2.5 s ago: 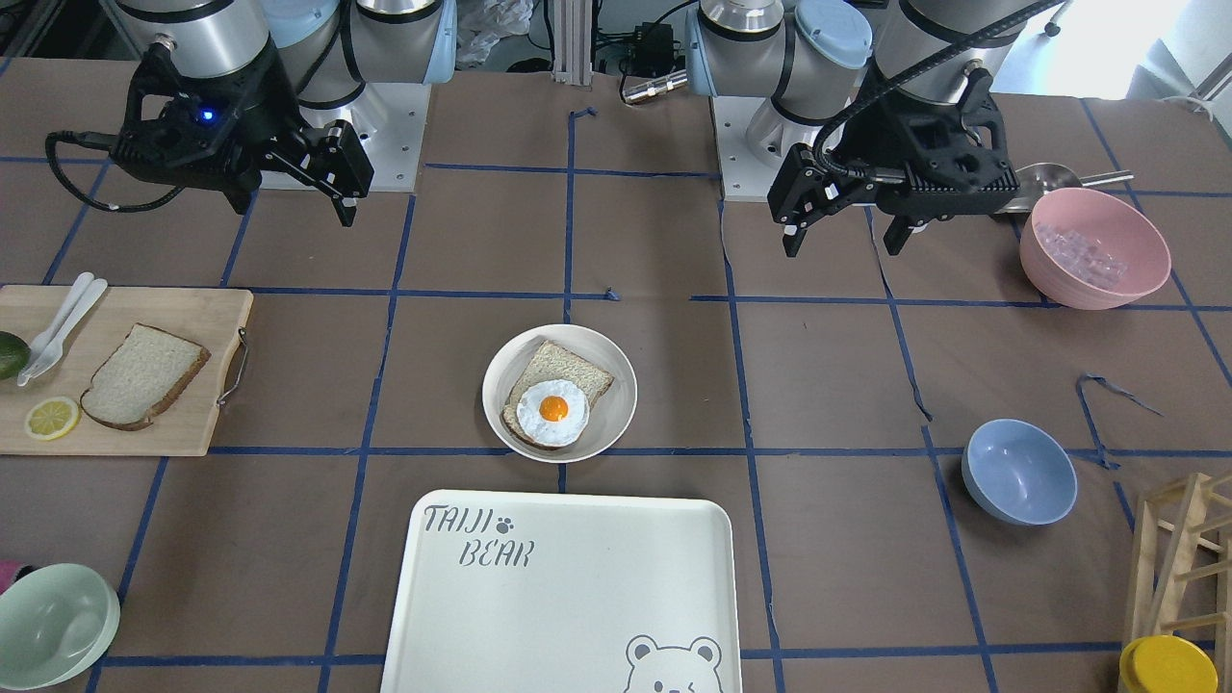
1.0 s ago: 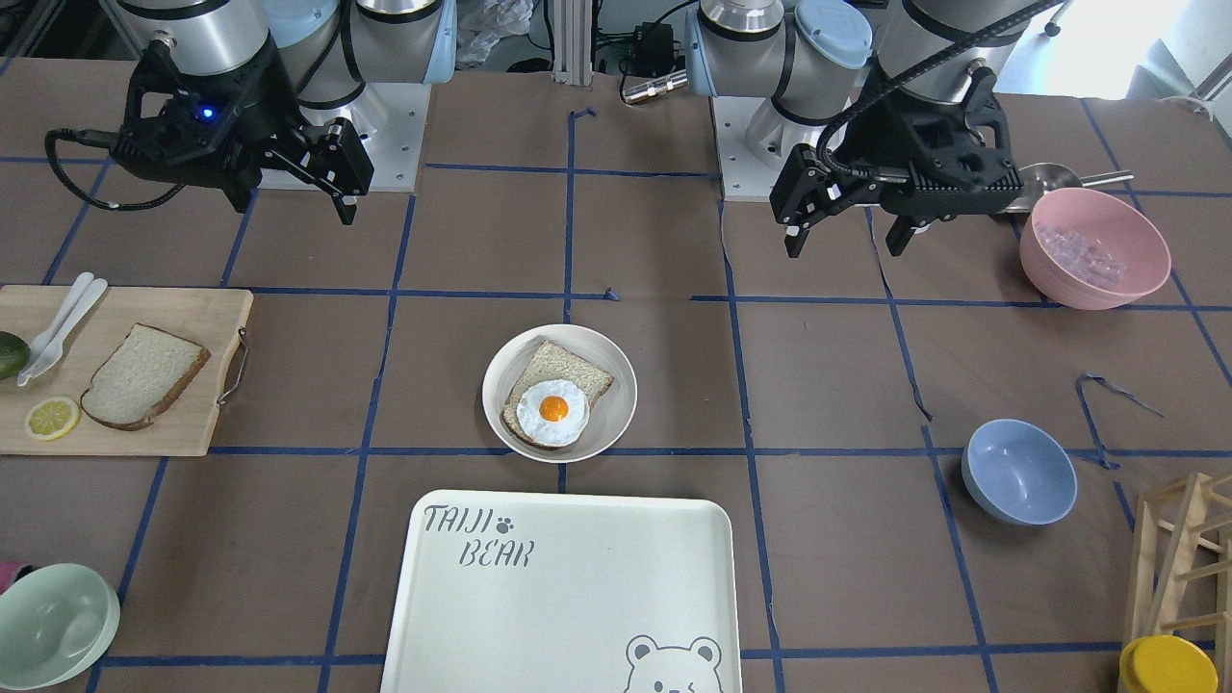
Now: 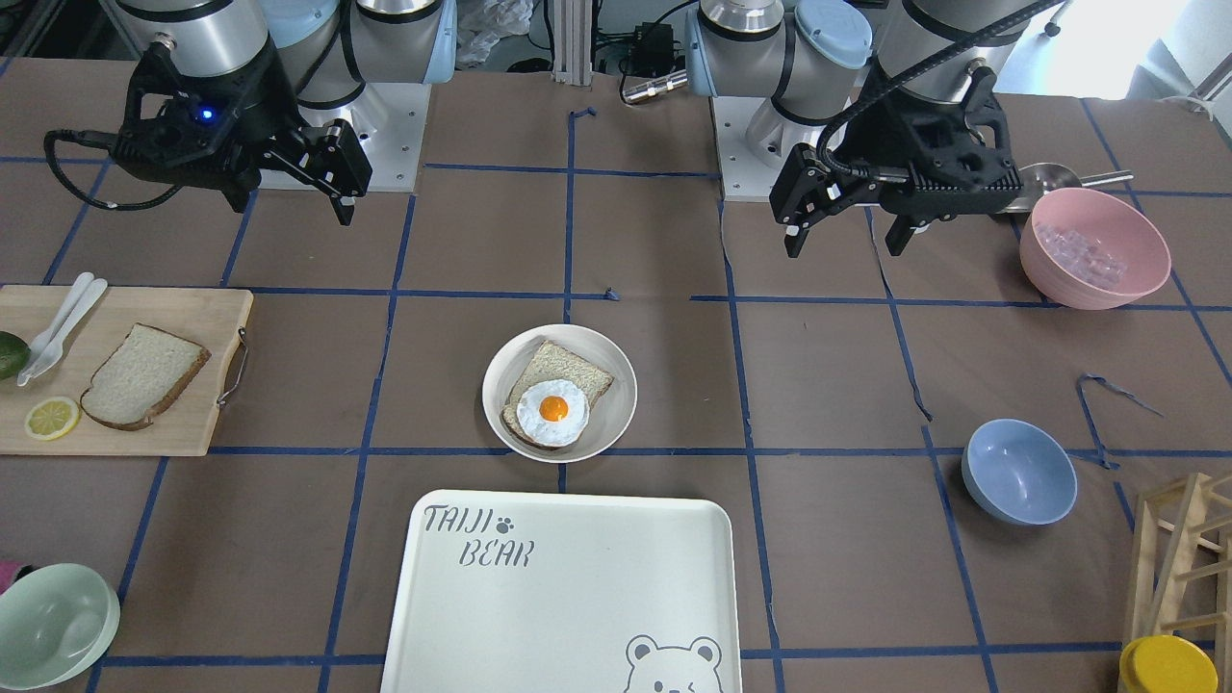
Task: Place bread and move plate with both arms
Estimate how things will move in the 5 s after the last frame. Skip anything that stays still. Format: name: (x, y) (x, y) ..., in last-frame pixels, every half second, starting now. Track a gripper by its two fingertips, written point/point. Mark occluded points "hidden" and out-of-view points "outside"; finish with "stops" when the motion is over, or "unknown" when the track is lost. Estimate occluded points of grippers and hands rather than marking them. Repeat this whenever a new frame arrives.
robot's right gripper: (345, 217)/(249, 206) (344, 217)/(248, 208) (345, 216)/(249, 207) (346, 215)/(249, 206) (345, 215)/(249, 206) (345, 216)/(249, 207) (345, 218)/(248, 209) (344, 219)/(248, 210) (335, 224)/(239, 213) (288, 278)/(198, 259) (222, 343)/(141, 316)

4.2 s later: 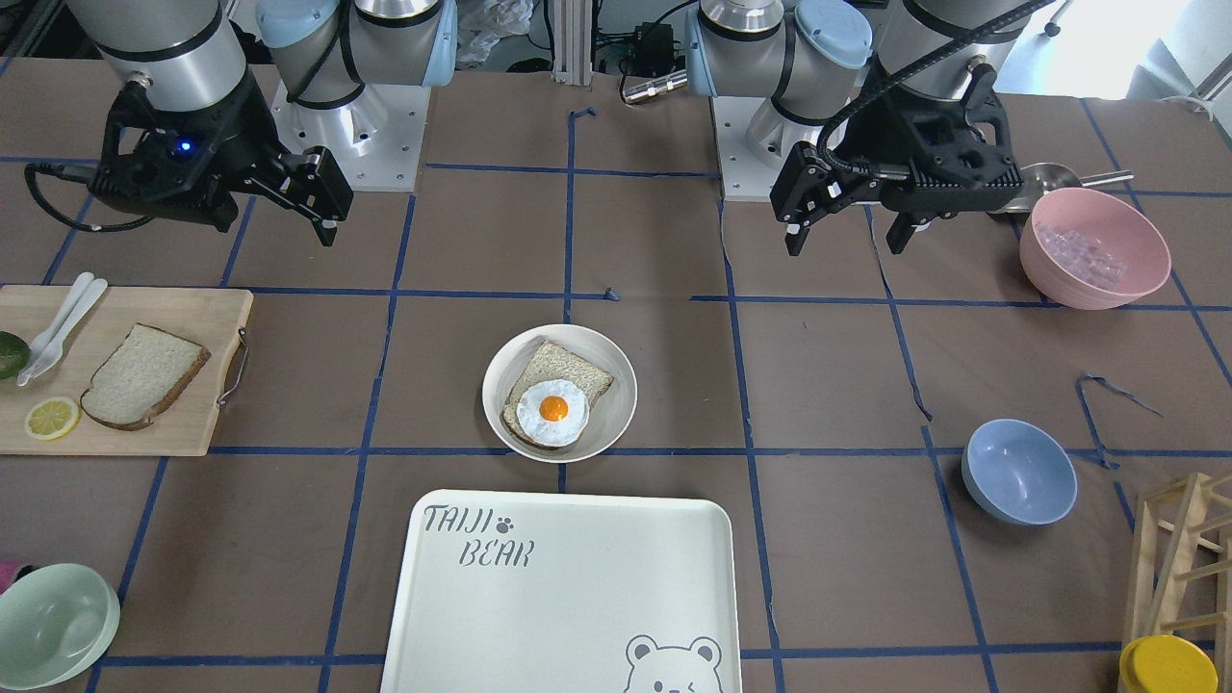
plain bread slice: (142, 375) (142, 375) (142, 375) (142, 375) (142, 375) (143, 376) (144, 377) (143, 379) (145, 378) (224, 363) (303, 349)
robot's left gripper: (888, 247)/(794, 250) (888, 247)/(794, 250) (886, 247)/(793, 250) (885, 248)/(792, 251) (882, 249)/(790, 252) (888, 245)/(795, 249) (897, 232)/(803, 236) (899, 206)/(804, 209) (920, 219)/(824, 224) (974, 241)/(880, 252) (1006, 224)/(917, 243)
robot's right gripper: (328, 236)/(233, 224) (240, 318)/(157, 293) (212, 367)/(132, 339) (190, 400)/(132, 375) (181, 406)/(143, 389) (172, 411)/(136, 394) (171, 412)/(143, 399) (164, 409)/(161, 407) (153, 396)/(150, 395) (159, 365)/(157, 364) (308, 350)/(305, 349)

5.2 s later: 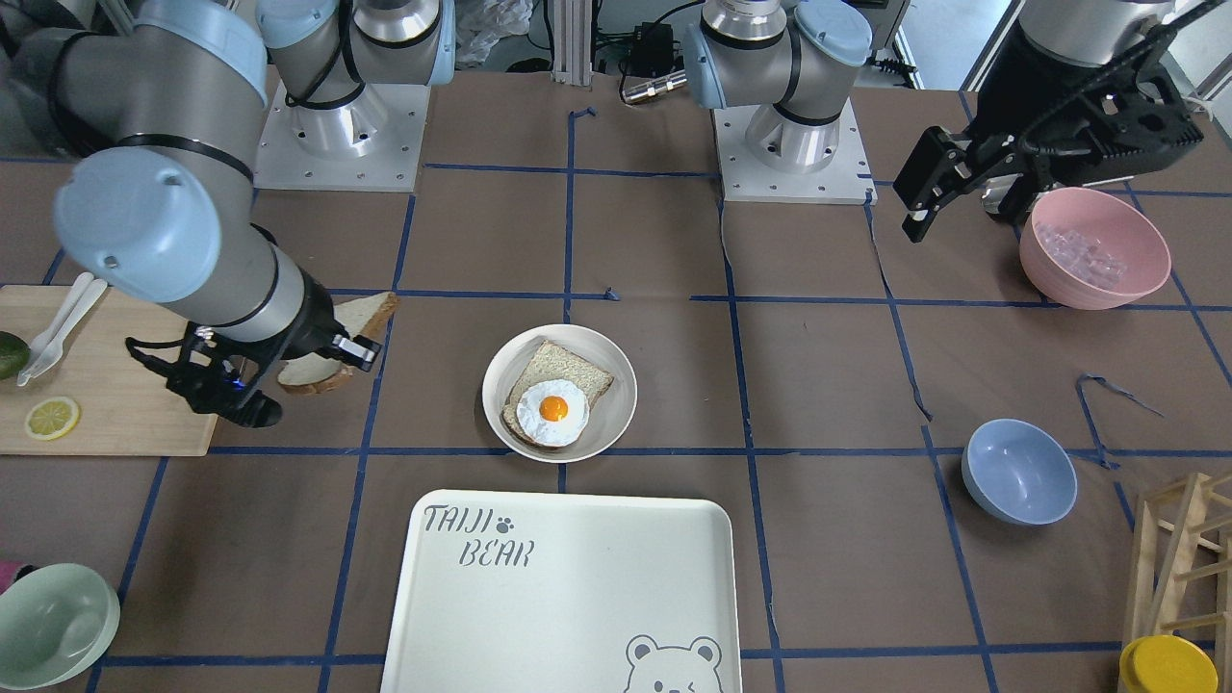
plain bread slice: (335, 343) (516, 364) (537, 376) (542, 387) stops
robot's left gripper: (1003, 219)/(915, 237) (1005, 237)/(917, 255) (988, 248)/(896, 265) (936, 264)/(836, 272) (910, 263)/(814, 269) (907, 253)/(811, 258) (901, 262)/(806, 267) (894, 264)/(802, 270) (804, 309)/(722, 317) (729, 339)/(659, 349) (686, 358)/(626, 365)
robot's right gripper: (393, 356)/(391, 354) (533, 368)/(531, 367) (552, 381)/(550, 379) (555, 389)/(553, 388) (569, 406)/(551, 392) (547, 402)/(498, 380) (434, 323)/(346, 313) (366, 292)/(271, 286) (352, 287)/(256, 278) (347, 276)/(248, 267) (344, 269)/(244, 260)

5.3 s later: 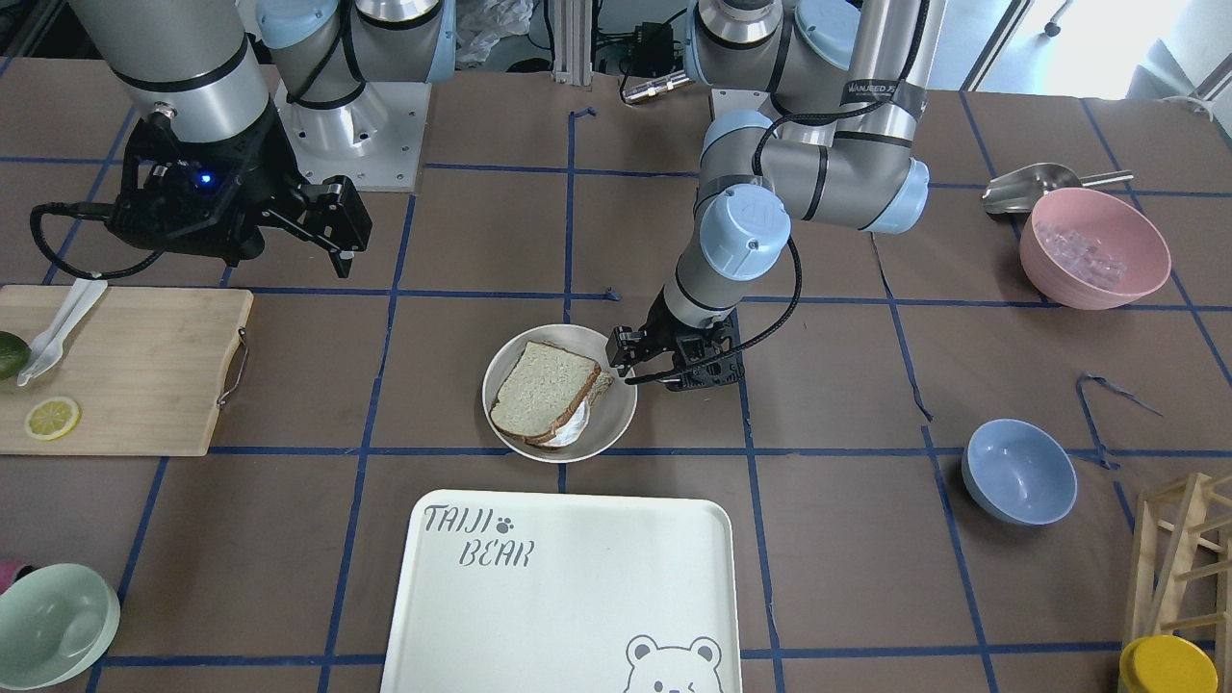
plain bread slice: (545, 391) (549, 393) (554, 394) (546, 425) (537, 462) (527, 501) (526, 566) (528, 586) stops
round white plate: (558, 393) (564, 394) (569, 396) (565, 427) (558, 465) (552, 505) (551, 570) (551, 590) stops
bread slice with fried egg: (556, 393) (561, 395) (565, 398) (561, 430) (554, 470) (549, 511) (547, 573) (547, 592) stops
robot's left gripper: (671, 366)/(620, 373) (656, 378)/(617, 385) (639, 385)/(632, 386) (638, 387)/(635, 388) (638, 409)/(634, 409) (642, 482)/(638, 482) (639, 561)/(635, 561) (637, 576)/(634, 576) (654, 576)/(623, 581) (712, 496)/(639, 510) (735, 353)/(652, 362)

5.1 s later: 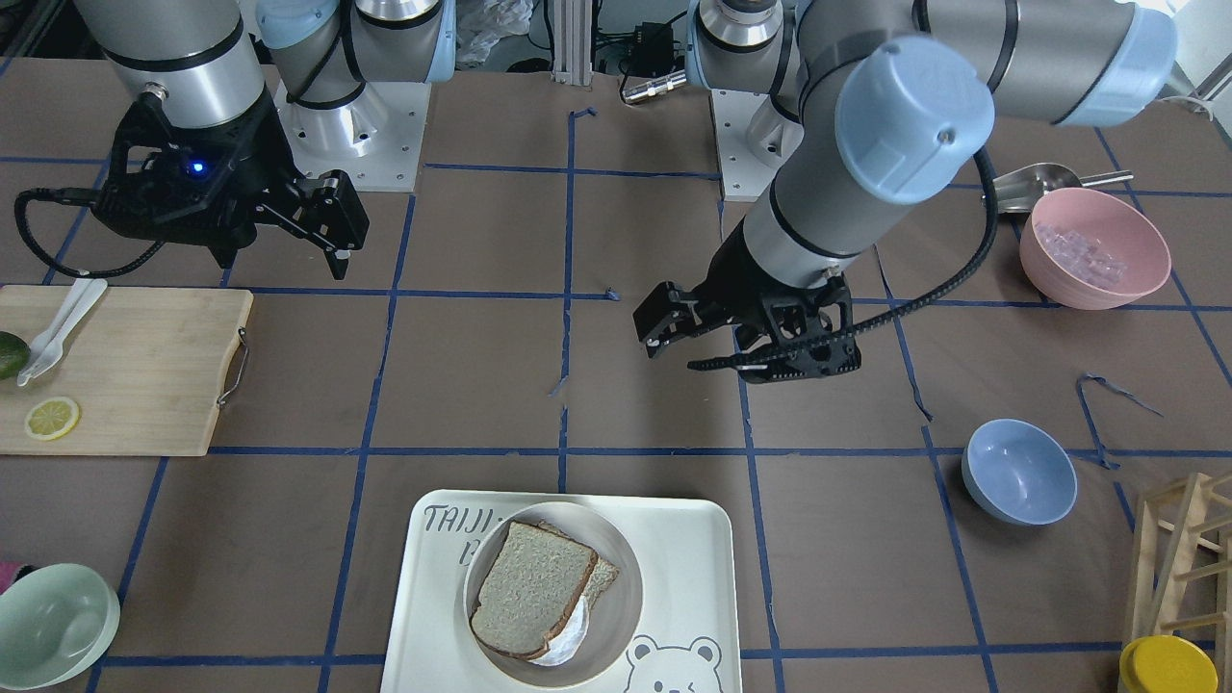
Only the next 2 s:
robot's left gripper: (739, 335)/(655, 344) (770, 243)/(684, 250) (821, 215)/(731, 220) (850, 231)/(754, 234) (854, 231)/(758, 234)

